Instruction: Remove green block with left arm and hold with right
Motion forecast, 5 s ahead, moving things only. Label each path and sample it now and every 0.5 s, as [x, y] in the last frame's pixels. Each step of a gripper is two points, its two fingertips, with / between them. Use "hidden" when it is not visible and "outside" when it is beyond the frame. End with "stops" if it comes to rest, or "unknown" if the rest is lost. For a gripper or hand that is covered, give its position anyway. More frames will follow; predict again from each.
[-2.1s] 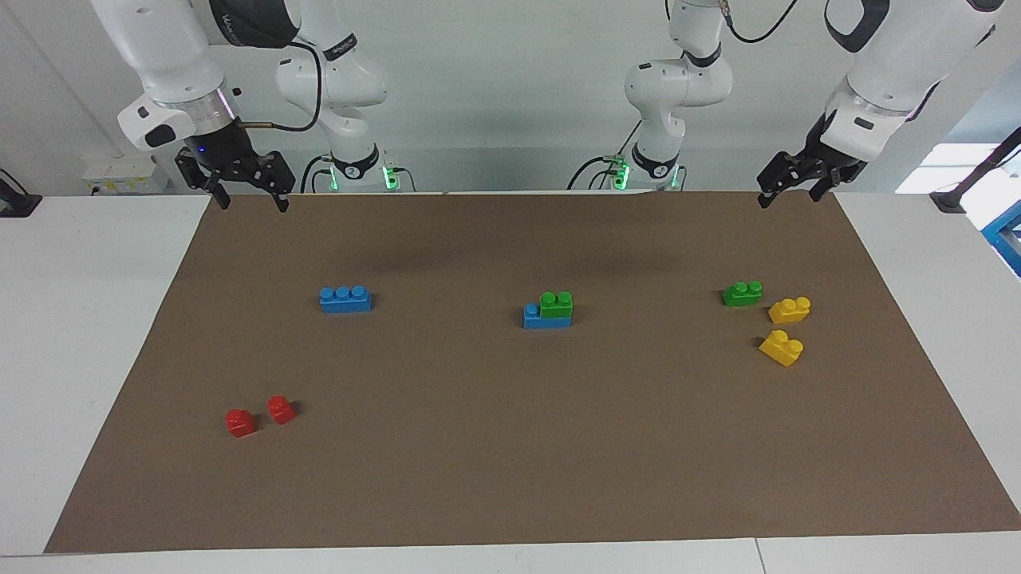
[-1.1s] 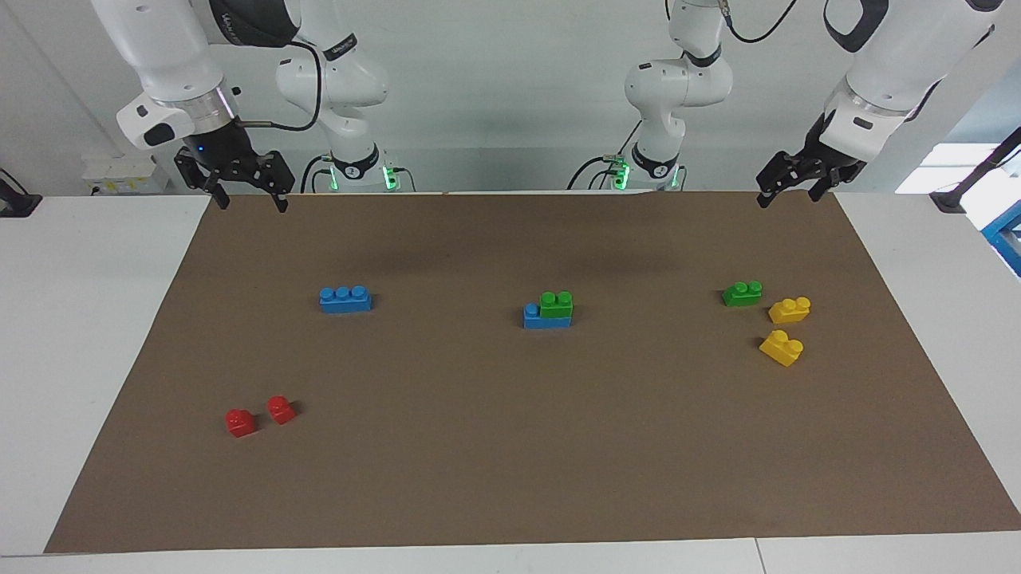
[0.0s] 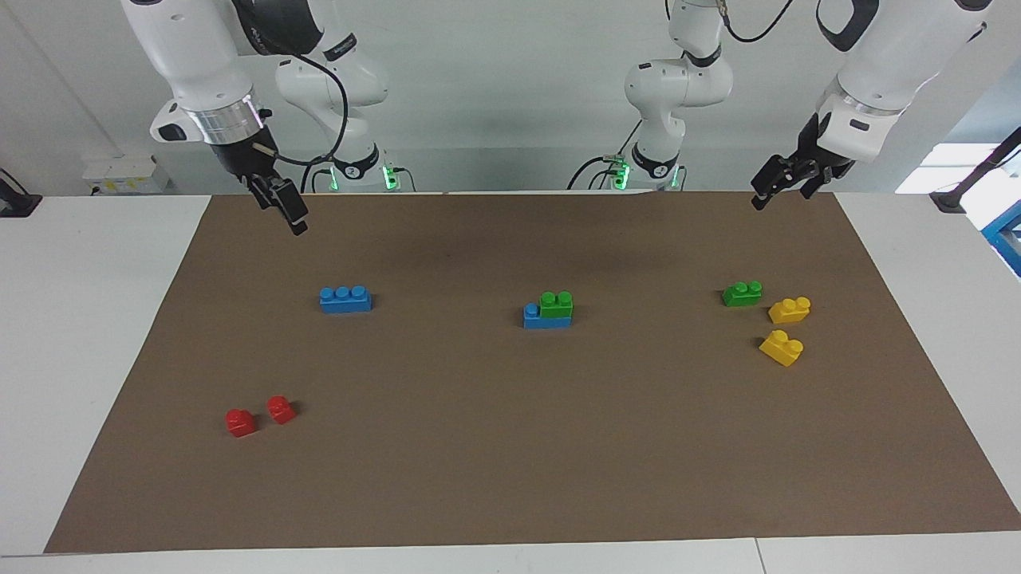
robot's left gripper: [760, 205]/[805, 194] [722, 218]/[745, 187] [704, 235]/[694, 197] [672, 236]/[658, 199] [642, 247]/[628, 211] [600, 278]/[586, 242] [583, 306]/[569, 271] [575, 310]/[562, 276] [573, 316]/[560, 282] [565, 322]/[553, 288] [565, 322]/[553, 288]
robot's right gripper: [268, 207]/[300, 231] [304, 209]/[319, 239] [354, 227]/[361, 262] [421, 254]/[429, 290] [466, 270]/[471, 308] [493, 275]/[498, 312] [510, 288]/[512, 323] [519, 292]/[520, 327] [523, 296]/[524, 330] [532, 298]/[533, 328] [536, 297]/[537, 327]

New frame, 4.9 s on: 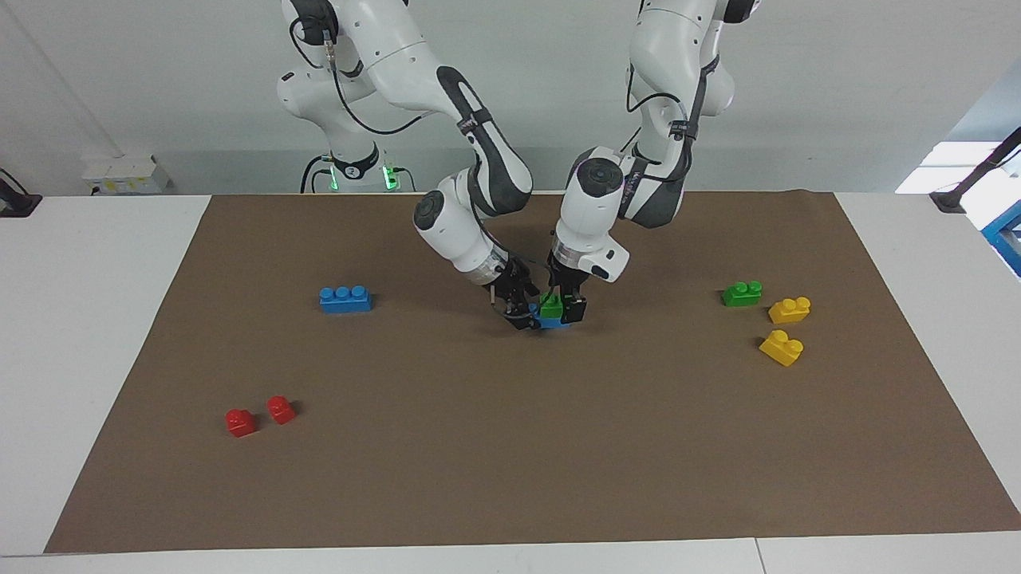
green block: [557, 305] [557, 305] [555, 301] [556, 300] [557, 300] [560, 295] [574, 277] [620, 281] [690, 294] [715, 307] [719, 318]
long blue block: [547, 317] [547, 317] [549, 312] [549, 312] [549, 312] [550, 313] [550, 314] [526, 321] [419, 334] [352, 345] [341, 347]
robot's left gripper: [565, 322]/[553, 288] [566, 322]/[553, 288] [565, 321]/[554, 289] [563, 319]/[554, 293] [562, 314]/[558, 300] [565, 307]/[561, 293] [580, 291]/[576, 278] [625, 297]/[624, 283] [699, 310]/[704, 297] [718, 324]/[723, 313] [724, 335]/[728, 323]
robot's right gripper: [536, 297]/[537, 327] [535, 298]/[536, 328] [537, 309]/[537, 322] [537, 310]/[537, 323] [538, 311]/[538, 323] [539, 311]/[539, 323] [538, 313]/[538, 325] [521, 320]/[520, 333] [397, 336]/[396, 350] [344, 348]/[343, 362] [334, 348]/[331, 362]

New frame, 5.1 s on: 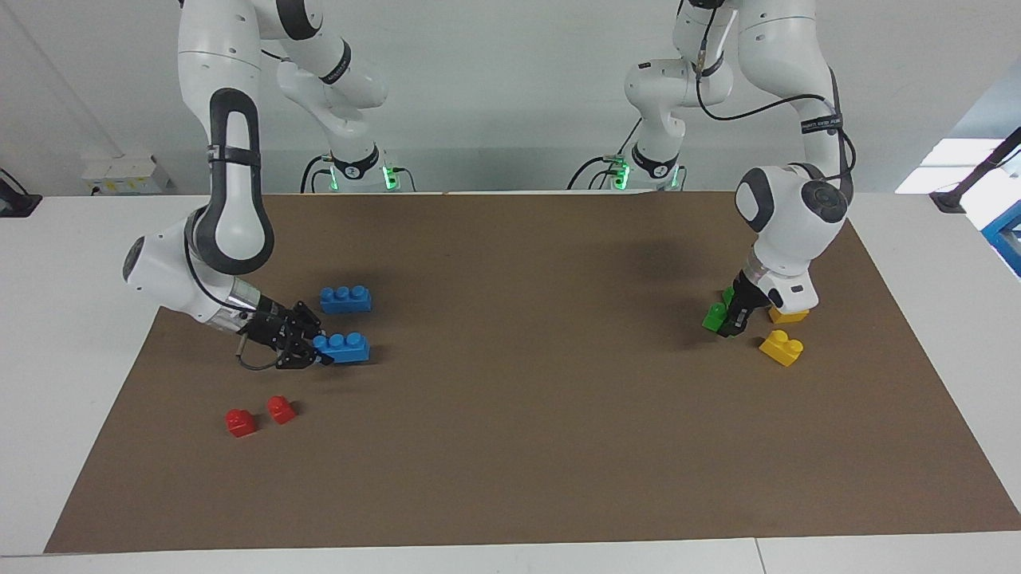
robot's left gripper: [724, 335]/[728, 323] [727, 340]/[730, 328] [723, 344]/[727, 333] [723, 348]/[731, 328] [740, 343]/[753, 314] [753, 320]/[770, 291] [768, 262]/[804, 248] [788, 218]/[838, 211] [789, 202]/[841, 197] stops
robot's right gripper: [334, 348]/[332, 362] [336, 347]/[334, 361] [335, 347]/[333, 362] [327, 329]/[323, 365] [290, 298]/[291, 332] [248, 251]/[281, 267] [216, 241]/[270, 241] [209, 215]/[266, 213] [209, 210]/[266, 209] stops

